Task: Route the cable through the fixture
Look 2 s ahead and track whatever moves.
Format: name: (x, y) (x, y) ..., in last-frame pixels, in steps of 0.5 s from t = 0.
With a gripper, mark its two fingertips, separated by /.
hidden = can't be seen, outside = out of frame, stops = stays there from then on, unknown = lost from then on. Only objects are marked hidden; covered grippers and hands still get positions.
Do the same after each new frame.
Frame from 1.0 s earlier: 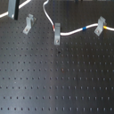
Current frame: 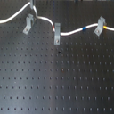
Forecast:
white cable with colored bands: (53, 26) (53, 28) (53, 28) stops
robot gripper: (31, 9)/(33, 8) (24, 9)/(25, 8) (23, 18)/(25, 17) (23, 13)/(26, 12) (23, 13)/(26, 12)

